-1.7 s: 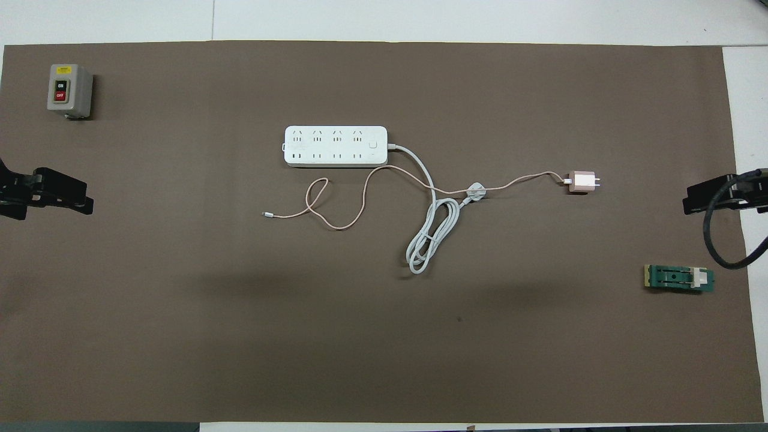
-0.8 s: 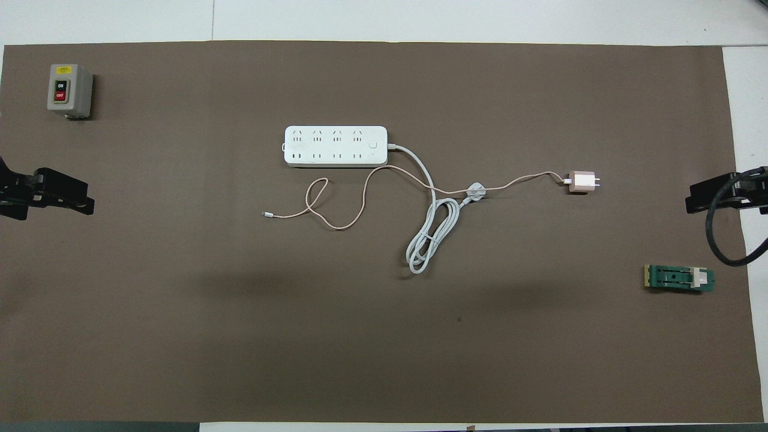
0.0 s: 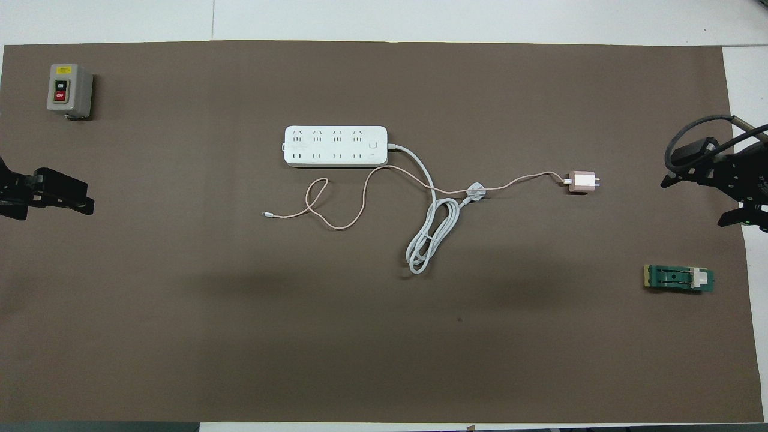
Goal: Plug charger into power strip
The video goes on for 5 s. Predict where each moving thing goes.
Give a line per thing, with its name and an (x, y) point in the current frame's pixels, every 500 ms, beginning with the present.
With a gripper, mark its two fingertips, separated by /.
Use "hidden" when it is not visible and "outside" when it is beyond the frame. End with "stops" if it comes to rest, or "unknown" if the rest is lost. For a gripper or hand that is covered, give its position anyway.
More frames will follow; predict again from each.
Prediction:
pink charger with cable: (582, 181) (582, 181) (582, 181) (582, 181) (582, 181) (582, 181) (580, 180) (568, 171) (544, 154) (472, 154) (398, 158)
robot's left gripper: (85, 207)/(22, 213) (92, 199)/(30, 205) (127, 201)/(72, 202) (169, 212)/(118, 209) (182, 213)/(131, 209) (194, 212)/(147, 210) (219, 211)/(181, 215) (194, 207)/(176, 221) (202, 186)/(197, 202) (284, 192)/(286, 207) (306, 179)/(309, 190)
robot's right gripper: (718, 216)/(666, 179) (672, 205)/(646, 158) (635, 199)/(625, 152) (599, 197)/(592, 155) (593, 199)/(586, 158) (589, 200)/(583, 160) (578, 189)/(575, 167) (562, 182)/(559, 160) (520, 162)/(515, 135) (435, 166)/(430, 137) (379, 186)/(375, 156)

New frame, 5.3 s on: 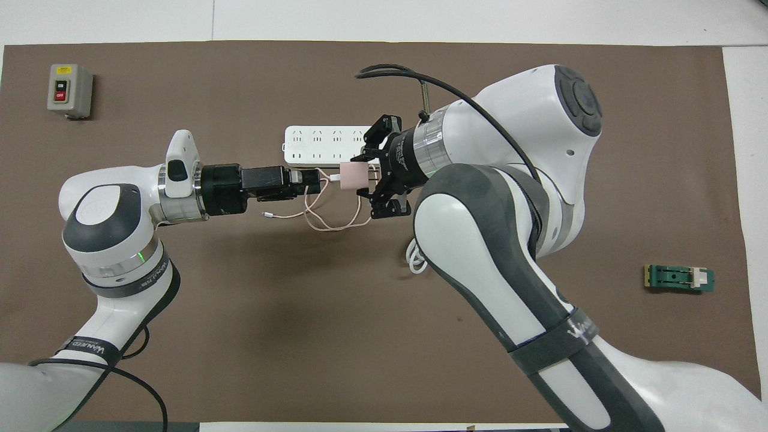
pink charger with cable: (354, 175) (349, 178) (342, 179) (342, 179) (343, 179) (340, 175) (325, 166) (296, 159) (266, 162) (268, 173) (277, 155)
robot's left gripper: (316, 175)/(316, 184) (328, 177)/(328, 186) (338, 182)/(337, 191) (348, 186)/(347, 191) (349, 186)/(348, 189) (348, 181)/(347, 184) (324, 173)/(323, 176) (289, 166)/(286, 166) (264, 173)/(256, 168) (268, 189)/(260, 176) (268, 166)/(264, 150)
robot's right gripper: (361, 193)/(358, 163) (347, 198)/(344, 168) (348, 198)/(345, 168) (348, 197)/(345, 168) (349, 197)/(346, 167) (353, 202)/(350, 157) (370, 194)/(370, 139) (451, 157)/(446, 100) (519, 147)/(502, 92) (593, 151)/(559, 105) (667, 144)/(610, 124)

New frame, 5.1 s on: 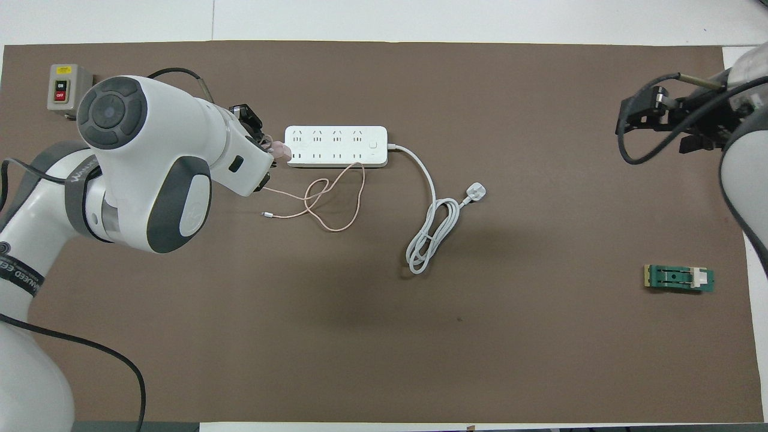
pink charger with cable: (278, 152) (276, 147) (284, 146) (287, 146) (289, 149) (292, 150) (294, 151) (294, 154) (294, 154) hidden hidden
robot's left gripper: (269, 163)/(266, 146) (267, 157)/(267, 141) (276, 150)/(276, 135) (277, 152)/(277, 137) (278, 155)/(278, 140) (282, 156)/(282, 141) (284, 157)/(284, 142) stops
robot's right gripper: (682, 144)/(622, 127) (749, 168)/(679, 167) (737, 205)/(669, 204) (754, 220)/(682, 220) stops

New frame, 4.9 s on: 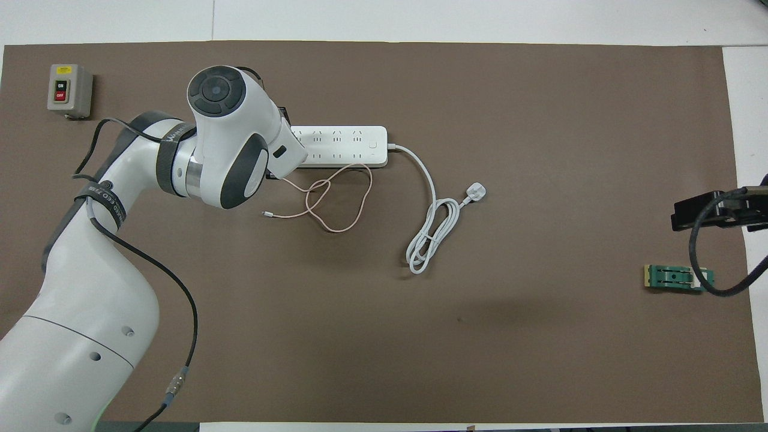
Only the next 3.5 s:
robot's left gripper: (286, 160)/(287, 145) (286, 160)/(287, 145) (283, 164)/(283, 132) (292, 167)/(283, 124) (227, 183)/(203, 140) (138, 191)/(88, 168) (97, 180)/(30, 179) (103, 189)/(36, 191)

